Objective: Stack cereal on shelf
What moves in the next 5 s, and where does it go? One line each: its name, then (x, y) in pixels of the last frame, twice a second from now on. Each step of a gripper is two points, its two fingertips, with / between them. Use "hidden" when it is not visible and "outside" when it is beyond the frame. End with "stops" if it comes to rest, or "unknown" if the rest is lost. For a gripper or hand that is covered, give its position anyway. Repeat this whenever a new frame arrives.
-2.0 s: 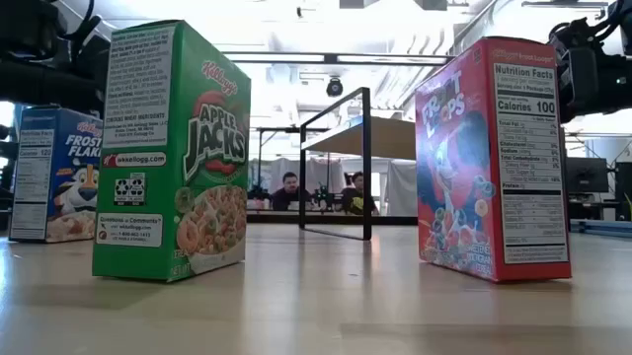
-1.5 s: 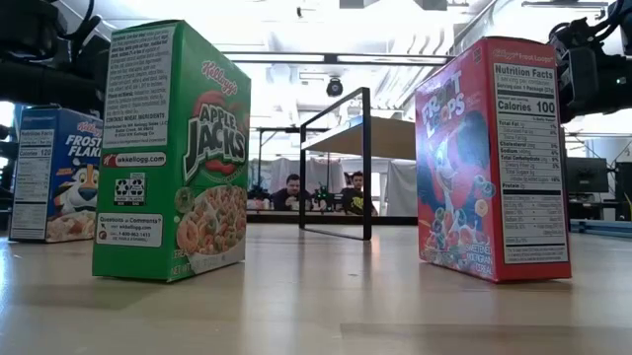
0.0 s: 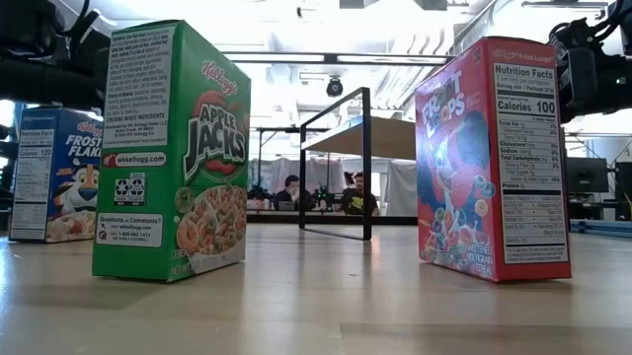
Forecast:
red Froot Loops cereal box: (491, 161) (491, 161) (491, 161) (491, 161) (491, 161) (491, 161) (491, 161) (494, 160) (485, 150) (442, 91) (386, 58)
robot's left gripper: (177, 106)/(177, 105) (177, 95)/(178, 93) (178, 91)/(178, 90) (181, 106)/(181, 106) (181, 106)/(181, 106) (182, 96)/(182, 96) (182, 100)/(182, 100) stops
robot's right gripper: (482, 109)/(482, 109) (482, 109)/(482, 109) (486, 56)/(486, 56) outside (440, 1)/(439, 7) (438, 7)/(459, 53) outside/(499, 47) (438, 80)/(505, 105) (453, 101)/(493, 116) outside outside/(364, 2)

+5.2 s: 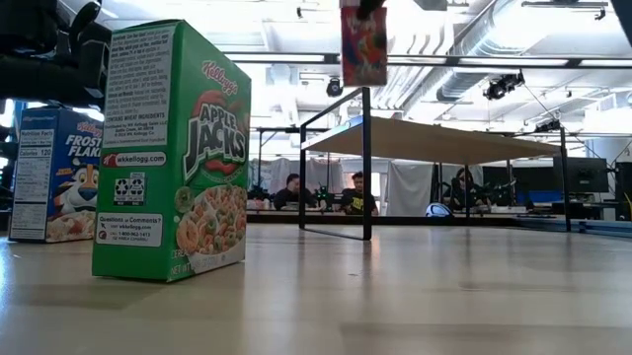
red Froot Loops cereal box: (363, 45) (349, 98) (342, 101) stops
robot's right gripper: (358, 22)/(356, 27) (345, 74)/(340, 78) (340, 77)/(335, 81) (344, 78)/(338, 81) (345, 78)/(340, 82) (334, 73)/(329, 74) (362, 26)/(360, 30) (376, 58)/(376, 59) (371, 110)/(371, 110) stops

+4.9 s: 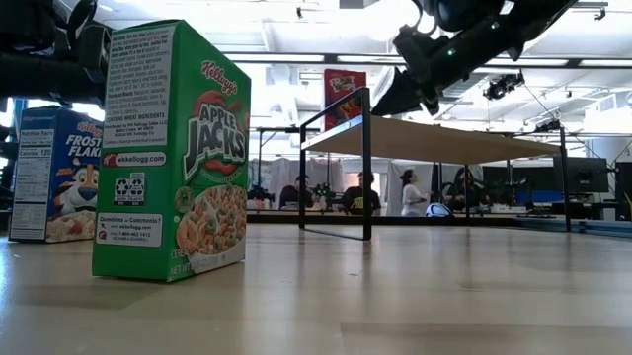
blue Frosted Flakes cereal box: (59, 175) (59, 175) (59, 175) (59, 175) (59, 175) (59, 175) (59, 175) (55, 174) (53, 174) (64, 171) (83, 167)
robot's left gripper: (182, 93)/(182, 93) (182, 93)/(182, 93) (182, 94)/(182, 94) (183, 92)/(183, 92) (190, 95)/(190, 94) (151, 106)/(154, 89) (69, 113)/(100, 89) (54, 109)/(90, 91) (30, 111)/(71, 104) (44, 142)/(80, 142) (97, 138)/(110, 134)
robot's right gripper: (371, 114)/(371, 114) (366, 113)/(366, 113) (359, 130)/(359, 130) (364, 125)/(364, 125) (391, 87)/(391, 87) (398, 86)/(398, 86) (409, 101)/(409, 101) (413, 106)/(413, 106) (414, 106)/(414, 106) (418, 110)/(418, 110) (419, 109)/(419, 109)

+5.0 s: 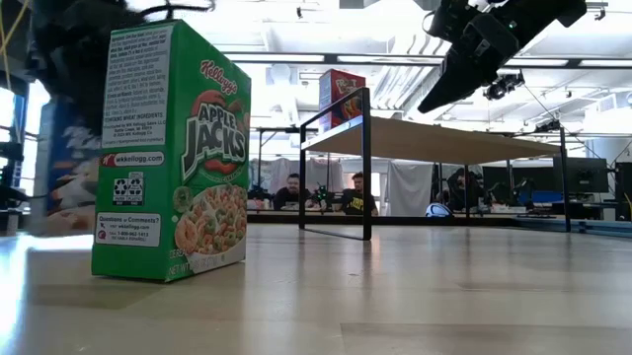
blue Frosted Flakes cereal box: (83, 167) (288, 100) (358, 133) (349, 155) (340, 177) (349, 177) (357, 176) (364, 176) (363, 164) (374, 90) (397, 20)
green Apple Jacks cereal box: (173, 151) (173, 151) (173, 151) (173, 151) (173, 151) (169, 152) (166, 153) (162, 154) stops
robot's left gripper: (97, 138)/(110, 134) (274, 77)/(281, 59) (343, 108)/(349, 94) (341, 131)/(348, 117) (329, 82)/(334, 54) (272, 91)/(271, 73) (294, 128)/(293, 120) (311, 129)/(310, 121) (313, 97)/(312, 89) (269, 65)/(268, 60) (263, 54)/(262, 48)
robot's right gripper: (419, 109)/(419, 109) (441, 71)/(441, 71) (456, 57)/(456, 57) (456, 51)/(456, 51) (455, 48)/(455, 49) (434, 28)/(420, 56) (363, 64)/(363, 96) (354, 127)/(355, 144) (364, 142)/(361, 152) (381, 14)/(366, 38) outside

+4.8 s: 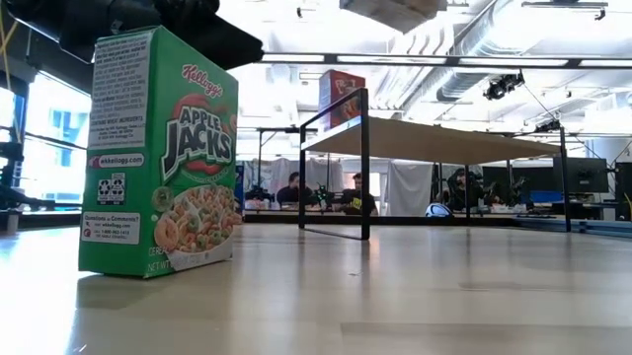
blue Frosted Flakes cereal box: (394, 2) (402, 48) (406, 80) (403, 93) (400, 106) (399, 108) (399, 108) (395, 109) (391, 109) stops
robot's left gripper: (263, 53)/(262, 47) (263, 53)/(262, 48) (264, 54)/(262, 48) (264, 53)/(262, 48) (264, 53)/(263, 47) (263, 61)/(261, 55) (270, 75)/(270, 72) (270, 75)/(270, 73) (270, 76)/(270, 74) (270, 76)/(270, 74) (269, 84)/(269, 82)
robot's right gripper: outside (428, 7)/(419, 12) (414, 79)/(408, 81) (408, 91)/(403, 93) (397, 87)/(393, 90) (415, 36)/(411, 42) (424, 116)/(425, 117) (410, 141)/(412, 142) (400, 134)/(401, 135) (398, 131)/(399, 131) (401, 114)/(402, 115)

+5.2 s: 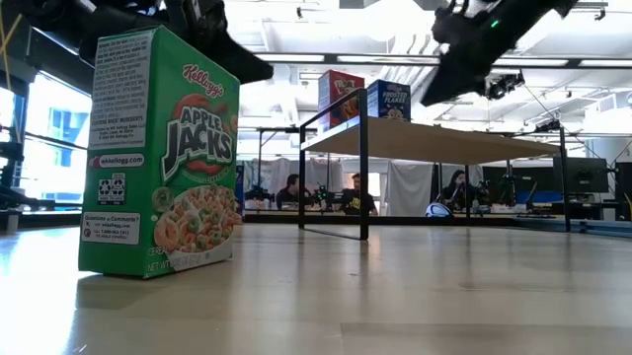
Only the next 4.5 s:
green Apple Jacks cereal box: hidden hidden hidden hidden hidden (449, 39) (448, 80) (446, 104) (441, 111) (438, 114)
robot's right gripper: (422, 103)/(423, 105) (562, 79)/(574, 93) outside outside (603, 73)/(609, 84) (463, 9)/(455, 14) (461, 58)/(453, 58) (454, 91)/(446, 91) (450, 96)/(440, 92) (451, 71)/(444, 65)

